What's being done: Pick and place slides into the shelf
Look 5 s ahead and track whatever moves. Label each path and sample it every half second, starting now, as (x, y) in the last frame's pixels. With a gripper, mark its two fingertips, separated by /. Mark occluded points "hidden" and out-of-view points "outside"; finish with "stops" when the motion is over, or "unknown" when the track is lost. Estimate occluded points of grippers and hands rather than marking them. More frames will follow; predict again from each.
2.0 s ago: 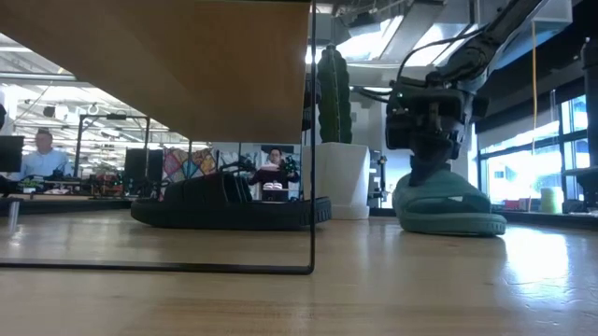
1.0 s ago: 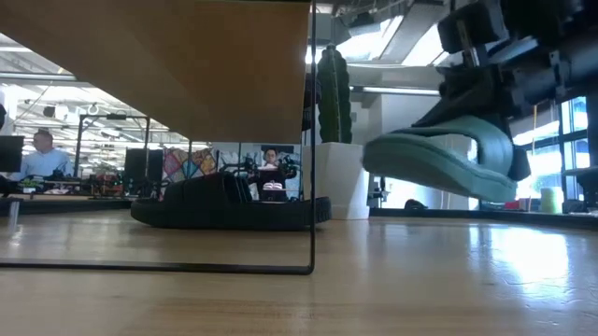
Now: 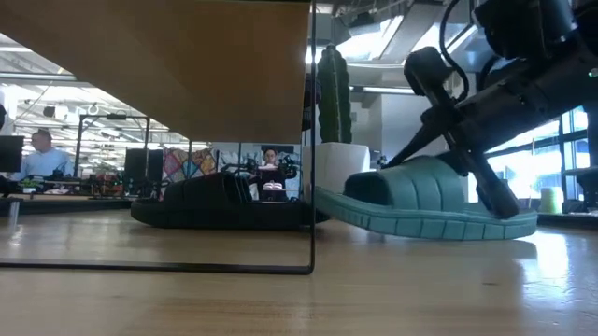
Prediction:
green slide sandal: (423, 203) (415, 203) (415, 205) (422, 208) (427, 209) (428, 211) (429, 211) (419, 211) (390, 209) (352, 205) (297, 203)
robot's left gripper: (164, 22)/(151, 0) (164, 22)/(150, 2) (164, 22)/(150, 2) (164, 22)/(150, 2) (163, 43)/(149, 25) stops
robot's right gripper: (382, 171)/(385, 176) (379, 171)/(382, 177) (380, 172)/(385, 181) (377, 151)/(396, 186) (420, 146)/(442, 177) (509, 194)/(536, 208) (510, 208)/(537, 219) (503, 212)/(530, 224) (509, 214)/(513, 216) (472, 186)/(475, 189) (439, 216)/(442, 219)

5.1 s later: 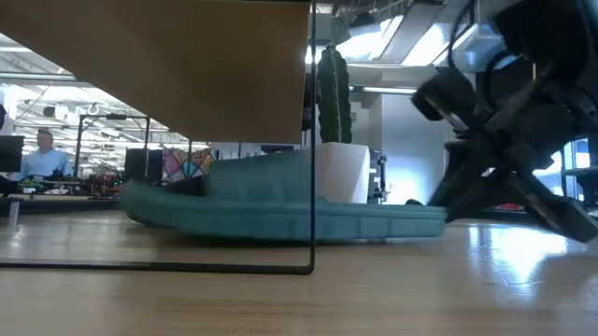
green slide sandal: (281, 203) (200, 203) (183, 202) stops
robot's right gripper: (427, 218)/(430, 222) (362, 205)/(365, 208) (347, 226)/(353, 232) (344, 224)/(354, 234) (335, 213)/(363, 241) (345, 170)/(374, 202) (355, 109)/(369, 129) (365, 134)/(363, 141) (313, 154)/(313, 158) (272, 186)/(269, 187) (247, 215)/(247, 212)

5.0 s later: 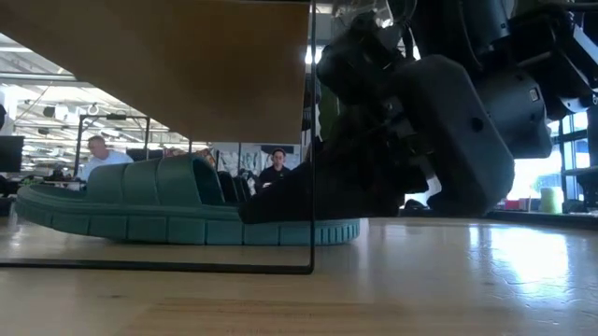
robot's left gripper: (161, 46)/(147, 26) (160, 46)/(147, 27) (160, 46)/(147, 27) (160, 46)/(147, 27) (152, 55)/(141, 34) (117, 97)/(114, 80) (114, 154)/(111, 147) (117, 174)/(114, 166) (115, 184)/(112, 174) (115, 201)/(113, 191) (115, 203)/(113, 194)
robot's right gripper: (247, 215)/(247, 212) (241, 202)/(248, 204) (241, 205)/(251, 204) (242, 204)/(254, 203) (266, 174)/(274, 177) (329, 160)/(330, 162) (347, 168)/(346, 166) (351, 173)/(351, 171) stops

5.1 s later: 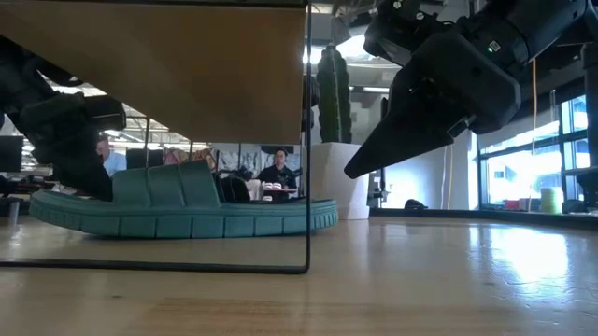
robot's left gripper: (114, 206)/(112, 198) (119, 213)/(120, 207) (132, 206)/(136, 201) (127, 209)/(128, 203) (123, 144)/(116, 124) outside outside outside outside outside outside

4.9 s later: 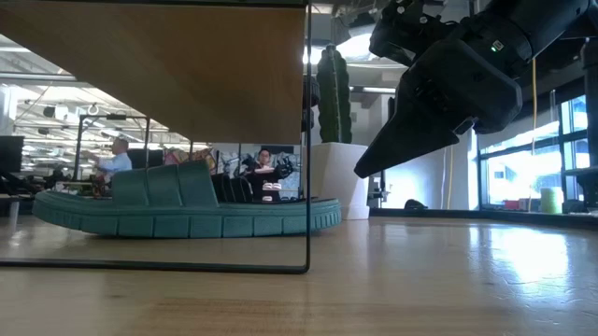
robot's right gripper: (359, 173)/(360, 169) (360, 173)/(360, 169) (360, 174)/(360, 169) (363, 177)/(363, 172) (363, 177)/(363, 172) (364, 177)/(363, 172) (364, 177)/(363, 172) (381, 144)/(376, 148) (414, 61)/(400, 81) outside outside

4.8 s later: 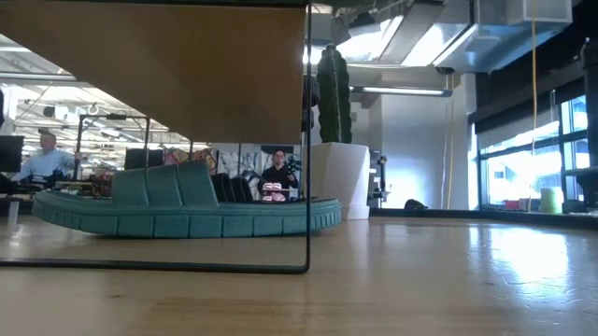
green slide sandal: hidden hidden hidden hidden hidden hidden hidden hidden hidden (366, 24) (452, 122)
robot's left gripper: outside outside outside outside outside outside outside outside (160, 22)/(161, 23) (151, 44)/(152, 49) (151, 44)/(152, 48)
robot's right gripper: outside outside outside outside outside outside outside outside outside (428, 1)/(429, 2) (493, 88)/(495, 89)

